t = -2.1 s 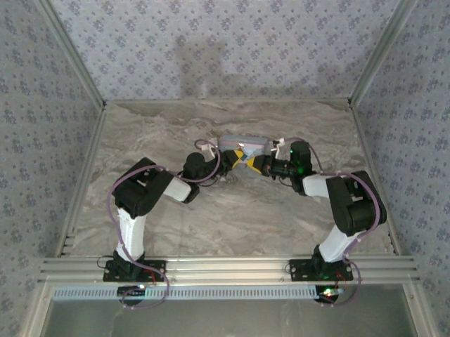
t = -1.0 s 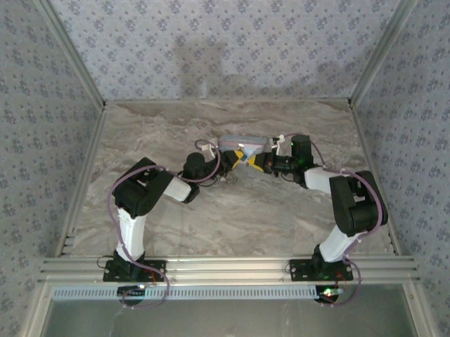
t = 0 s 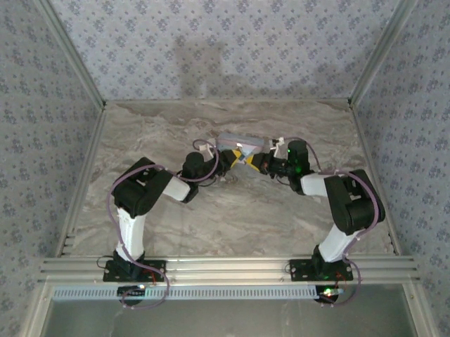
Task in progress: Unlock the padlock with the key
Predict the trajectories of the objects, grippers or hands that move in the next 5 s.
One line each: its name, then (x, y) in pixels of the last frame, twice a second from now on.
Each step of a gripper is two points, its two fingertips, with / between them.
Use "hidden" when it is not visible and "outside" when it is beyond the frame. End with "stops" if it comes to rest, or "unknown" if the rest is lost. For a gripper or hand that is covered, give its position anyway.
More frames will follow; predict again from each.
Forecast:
blue unicorn tin box: (241, 150) (248, 155) (250, 157) (251, 158) (251, 158) (250, 157) (249, 156) stops
small blue padlock: (241, 157) (246, 165) (248, 167) (249, 167) (249, 166) (248, 165) stops
small silver keys on ring: (244, 161) (249, 168) stops
robot's left gripper: (240, 155)/(240, 154) (244, 162)/(245, 161) (246, 164)/(247, 163) (246, 164)/(247, 163) (247, 163)/(247, 162) (245, 159)/(246, 159) stops
robot's right gripper: (247, 160)/(247, 161) (252, 169)/(252, 169) (254, 172)/(254, 173) (253, 173)/(253, 173) (253, 171)/(253, 171) (251, 168)/(251, 168) (253, 168)/(253, 168) (254, 168)/(254, 168) (252, 167)/(252, 167) (255, 173)/(255, 173) (251, 176)/(251, 176)

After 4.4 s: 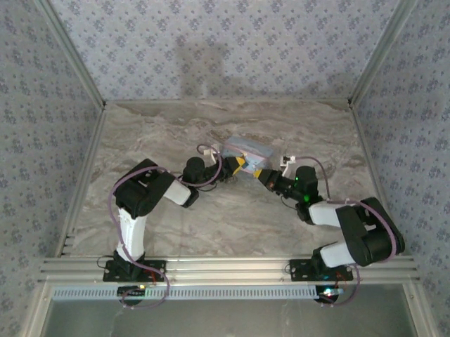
robot's right gripper: (255, 173)/(255, 173) (251, 176)/(251, 176) (252, 171)/(252, 171) (251, 170)/(251, 170) stops

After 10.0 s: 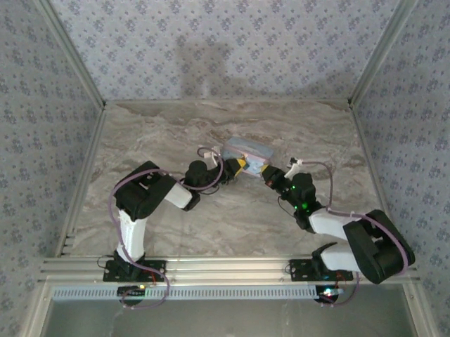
small blue padlock: (246, 166) (243, 170) (239, 173) (236, 177) stops
small silver keys on ring: (259, 168) (259, 167) (258, 166) (257, 165) (251, 161) (251, 161) (251, 162) (250, 166) (249, 170) stops
robot's left gripper: (243, 163)/(244, 163) (236, 177)/(237, 176) (228, 186)/(232, 180) (231, 173)/(233, 170) (239, 162)/(240, 162) (245, 161)/(246, 161) (247, 160)/(247, 160) (247, 161)/(247, 161) (243, 165)/(243, 165) stops
robot's right gripper: (263, 167)/(263, 167) (269, 169)/(269, 170) (267, 172)/(268, 172) (260, 162)/(260, 162) (254, 154)/(254, 154) (253, 153)/(253, 153) (254, 155)/(254, 155) (261, 158)/(263, 159) (258, 162)/(261, 162) (249, 171)/(250, 170) (247, 173)/(249, 172)

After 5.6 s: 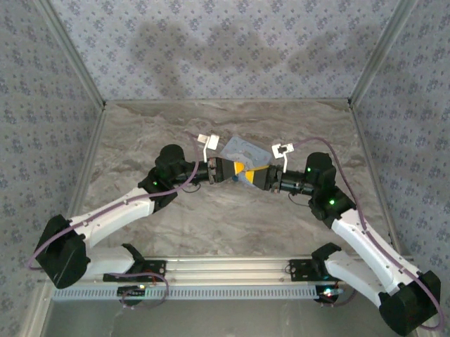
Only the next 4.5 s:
blue unicorn tin box: (245, 161) (245, 161) (245, 161) (245, 161) (245, 161) (245, 161) (249, 161) (252, 162) (256, 163) (260, 164)
small blue padlock: (236, 177) (236, 177) (236, 177) (236, 177) (236, 177) (236, 176) (241, 176) (248, 178) (255, 180) (262, 182)
small silver keys on ring: (247, 170) (247, 170) (249, 169) (255, 162) hidden hidden hidden hidden hidden hidden
robot's left gripper: (243, 166)/(243, 166) (244, 167)/(244, 167) (243, 165)/(244, 166) (217, 171)/(232, 172) (219, 187)/(236, 189) (231, 176)/(247, 181) (242, 179)/(252, 184) (247, 179)/(255, 183) (254, 183)/(261, 186) (260, 186)/(268, 188)
robot's right gripper: (246, 174)/(248, 173) (247, 174)/(248, 173) (248, 173)/(248, 173) (259, 161)/(260, 161) (265, 147)/(265, 147) (265, 144)/(266, 144) (265, 144)/(266, 144) (265, 143)/(265, 143) (265, 145)/(265, 145) (265, 148)/(266, 148)

